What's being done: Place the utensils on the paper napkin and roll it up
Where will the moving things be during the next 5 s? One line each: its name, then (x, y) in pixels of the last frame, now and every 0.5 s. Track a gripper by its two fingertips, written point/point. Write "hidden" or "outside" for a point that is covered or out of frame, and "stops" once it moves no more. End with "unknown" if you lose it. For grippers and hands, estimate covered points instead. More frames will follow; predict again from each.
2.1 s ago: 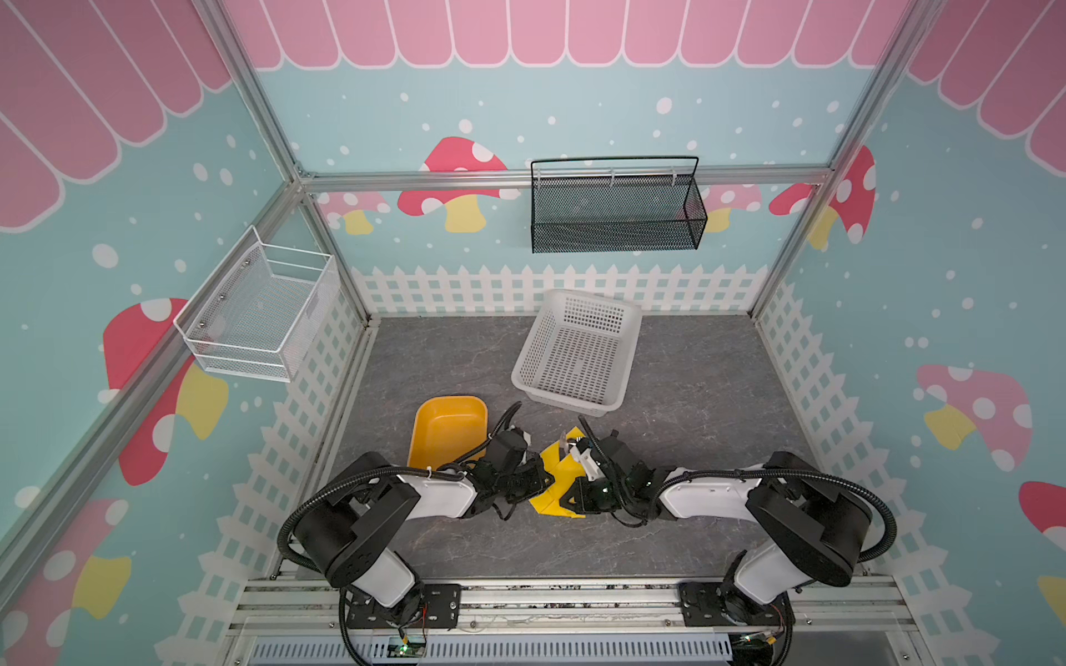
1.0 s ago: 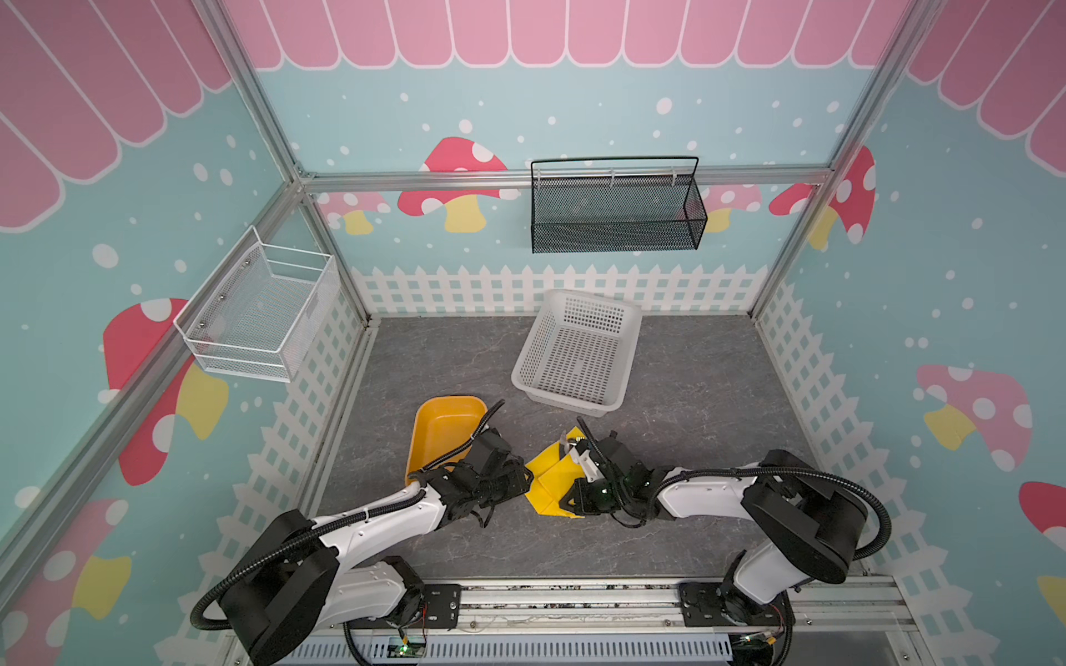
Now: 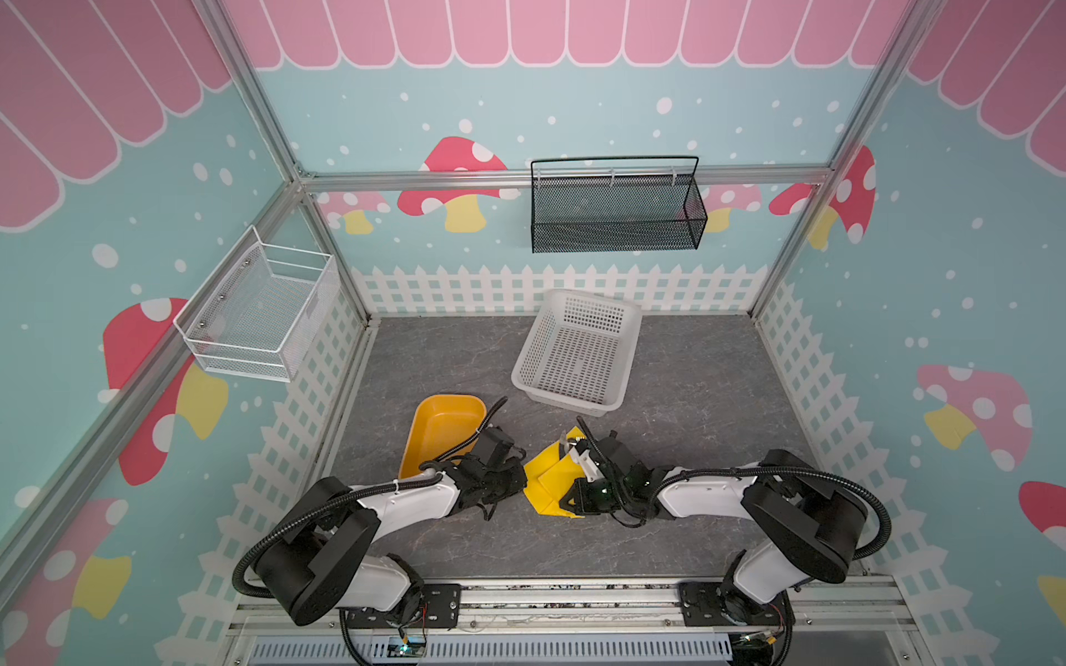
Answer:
yellow paper napkin: (563, 476) (565, 475) (568, 475) (572, 475) (576, 475) (578, 475) (578, 475) (580, 474) stops
robot's left gripper: (522, 480)/(526, 479) (532, 468)/(532, 468) (554, 470)/(554, 470) (572, 473)/(572, 473) (584, 472)/(584, 472) (587, 471)/(588, 471) (589, 471)/(589, 471) (592, 471)/(593, 470) (594, 471)/(596, 470) (595, 470)/(600, 467) (578, 460)/(587, 455)
robot's right gripper: (559, 504)/(561, 504) (560, 505)/(562, 506) (561, 505)/(563, 505) (564, 505)/(566, 505) (568, 510)/(569, 511) (569, 509)/(571, 510) (577, 504)/(583, 506) (571, 496)/(582, 503) (573, 491)/(582, 497) (581, 494)/(584, 496) (588, 499)/(589, 500)

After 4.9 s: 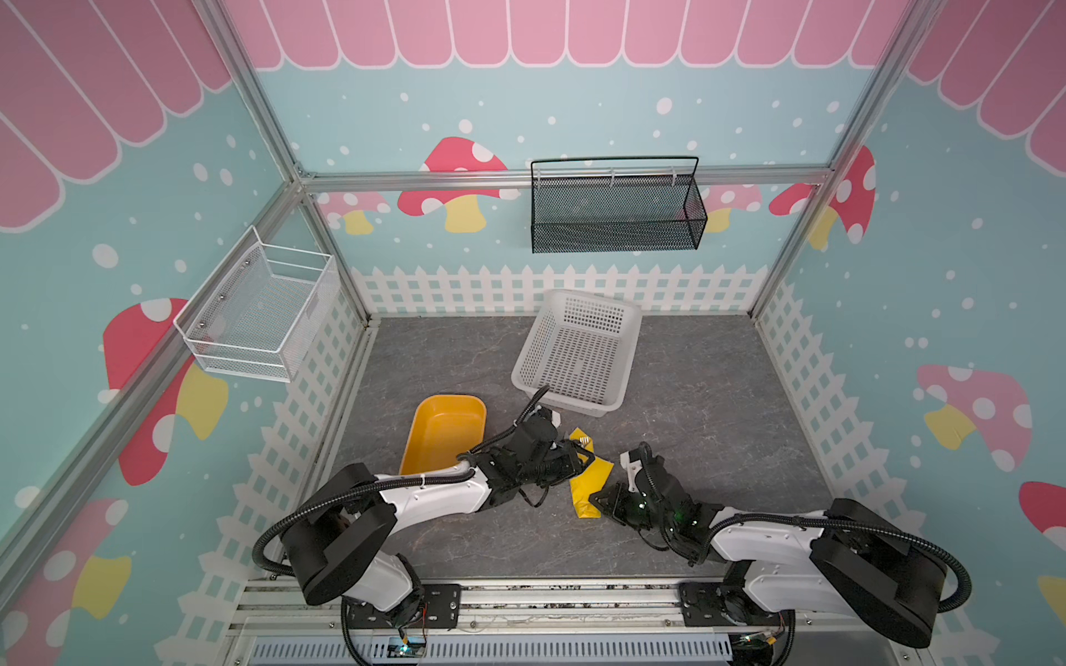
robot's left gripper: (583, 462)/(593, 457) (574, 476)/(580, 473) (579, 479)/(584, 476) (579, 479)/(584, 477) (580, 479)/(585, 477) (580, 480)/(585, 478) (577, 466)/(583, 463) (569, 475)/(574, 472) (570, 482)/(574, 480) (582, 501)/(583, 501) (586, 509)/(588, 509)
robot's right gripper: (588, 499)/(589, 500) (589, 500)/(590, 501) (585, 492)/(593, 501) (579, 489)/(590, 500) (582, 475)/(592, 485) (582, 479)/(589, 485) (593, 485)/(594, 486) stops

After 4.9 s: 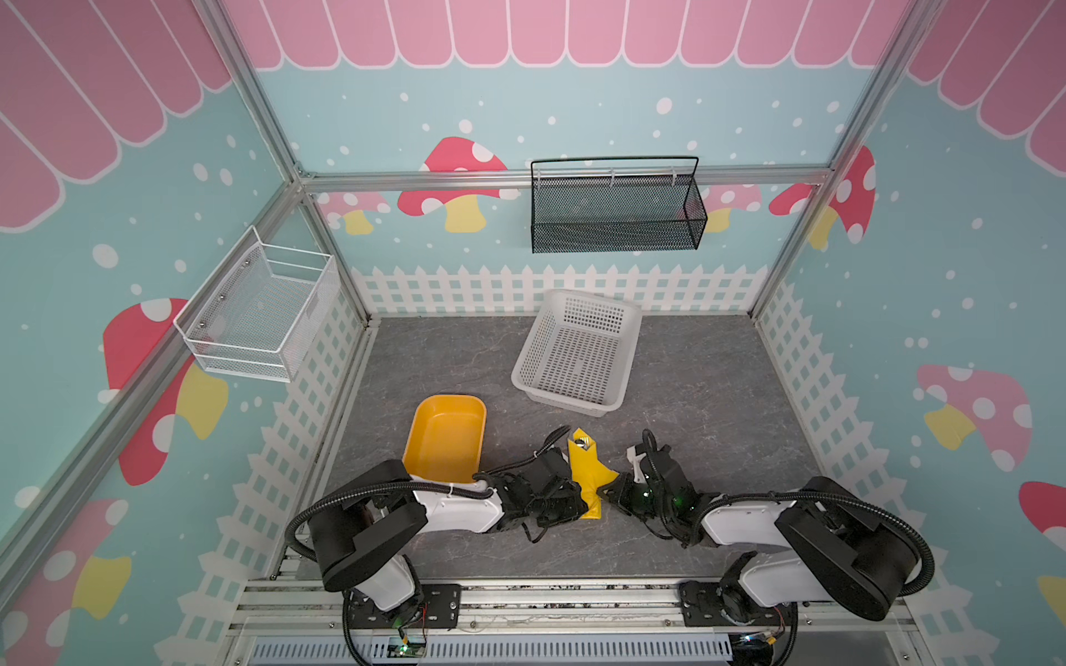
robot's left gripper: (586, 509)/(587, 509) (585, 509)/(587, 509) (589, 507)/(591, 507) (593, 515)/(595, 514) (595, 511)/(597, 510) (583, 513)/(585, 512) (582, 514)/(584, 513) (588, 486)/(591, 486) (587, 493)/(588, 492) (588, 493)/(589, 493) (586, 485)/(589, 484)

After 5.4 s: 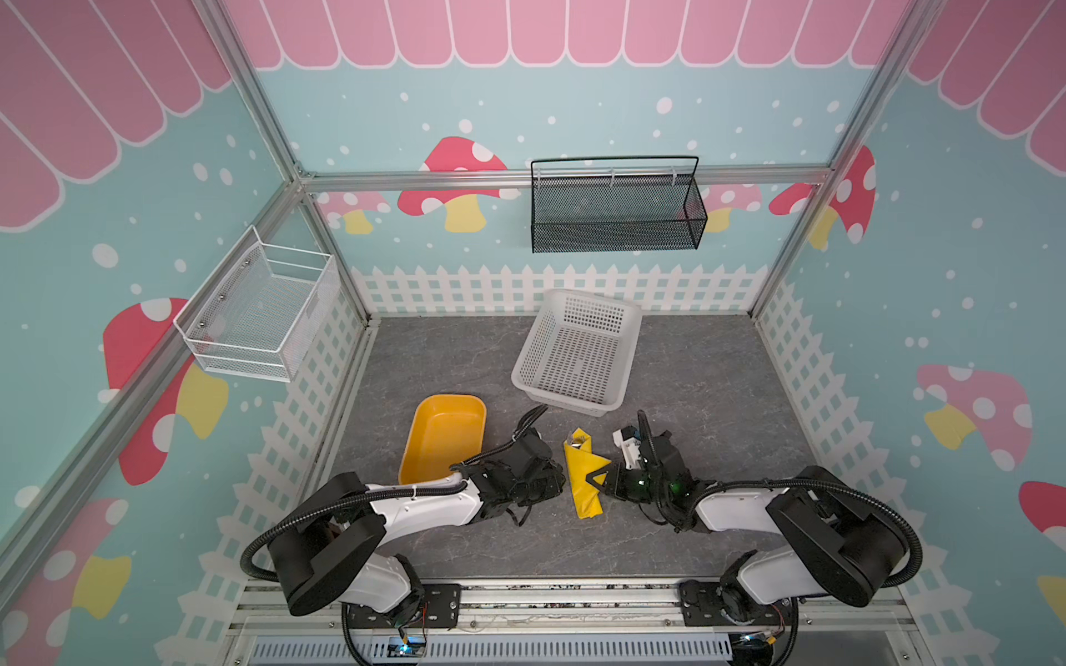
yellow paper napkin: (586, 475) (586, 475) (590, 476) (591, 475) (591, 473) (591, 473) (590, 469) (582, 448) (577, 432) (576, 423) (576, 418)
metal fork: (581, 473) (583, 473) (587, 474) (589, 473) (587, 472) (586, 473) hidden (573, 438) (572, 432) (571, 423) (571, 416)
robot's left gripper: (559, 481)/(565, 480) (570, 483)/(574, 482) (580, 485)/(583, 484) (583, 484)/(586, 483) (575, 473)/(582, 471) (551, 473)/(559, 469) (535, 472)/(551, 464) (539, 449)/(555, 439) (551, 436)/(562, 429) (564, 426)/(569, 420) (575, 416)/(573, 412)
robot's right gripper: (587, 478)/(589, 479) (589, 483)/(592, 485) (590, 480)/(597, 486) (585, 476)/(593, 481) (588, 473)/(591, 474) (591, 474)/(591, 474) (587, 469)/(587, 469) (578, 453)/(578, 453) (574, 435)/(574, 435) stops

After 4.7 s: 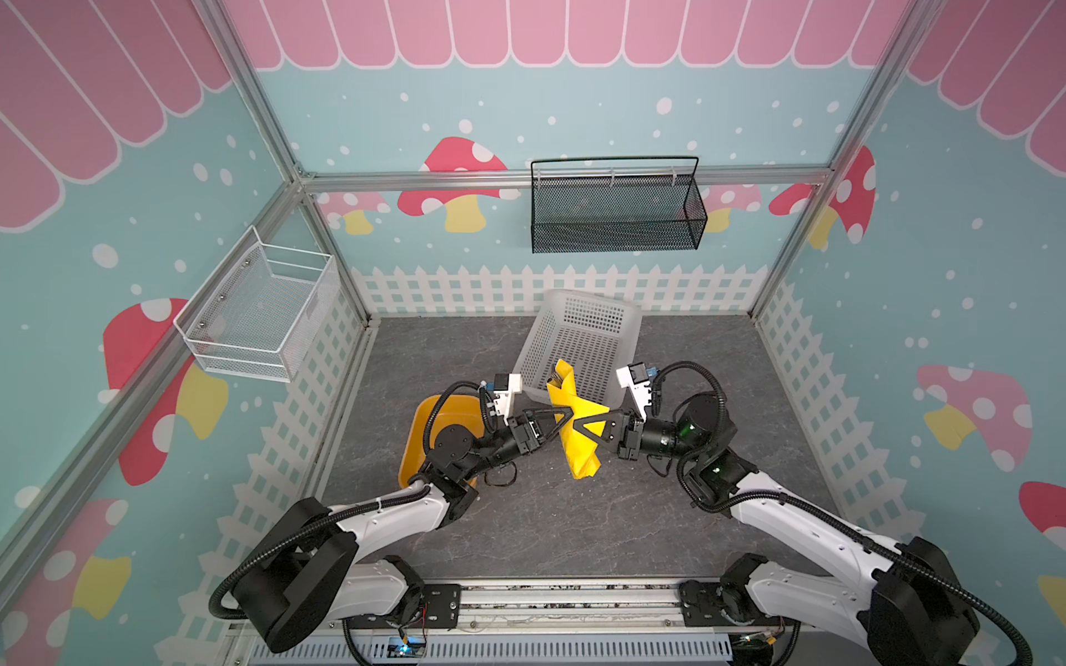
robot's right gripper: (573, 428)/(573, 428) (572, 427)/(572, 427) (577, 419)/(577, 419) (580, 416)/(580, 416) (578, 413)/(578, 413) (573, 410)/(573, 410) (578, 407)/(578, 407) (579, 408)/(579, 408) (580, 409)/(580, 409) (584, 408)/(584, 408) (604, 394)/(611, 394)

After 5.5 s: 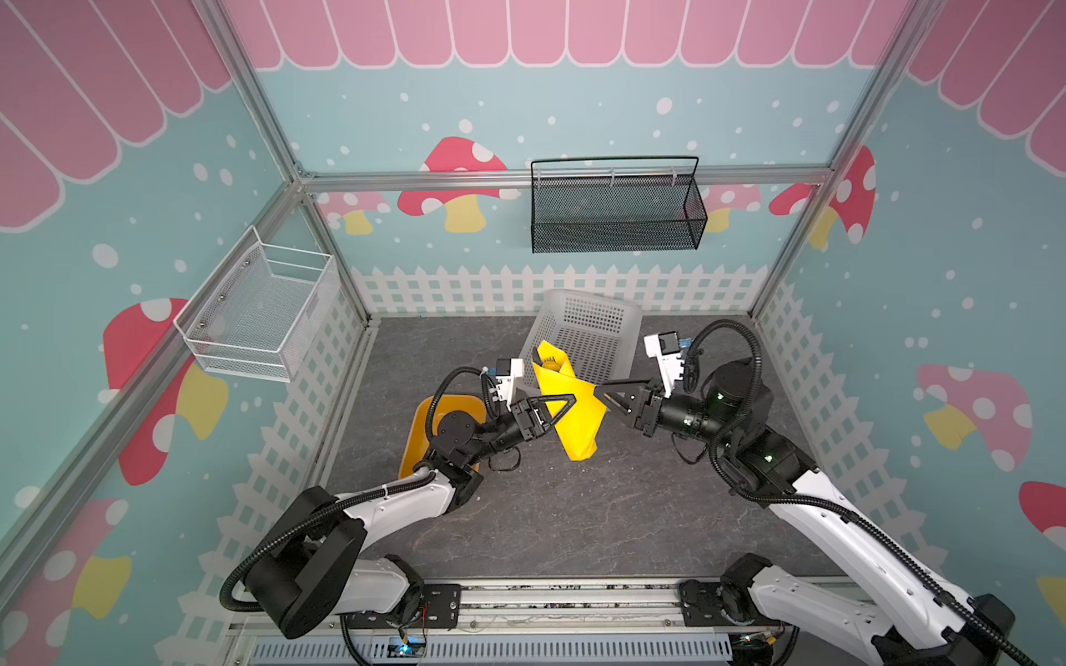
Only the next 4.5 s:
robot's right gripper: (591, 396)/(596, 392) (571, 409)/(580, 406) (567, 412)/(578, 407) (564, 415)/(576, 409) (559, 424)/(567, 417) (556, 427)/(561, 422) stops

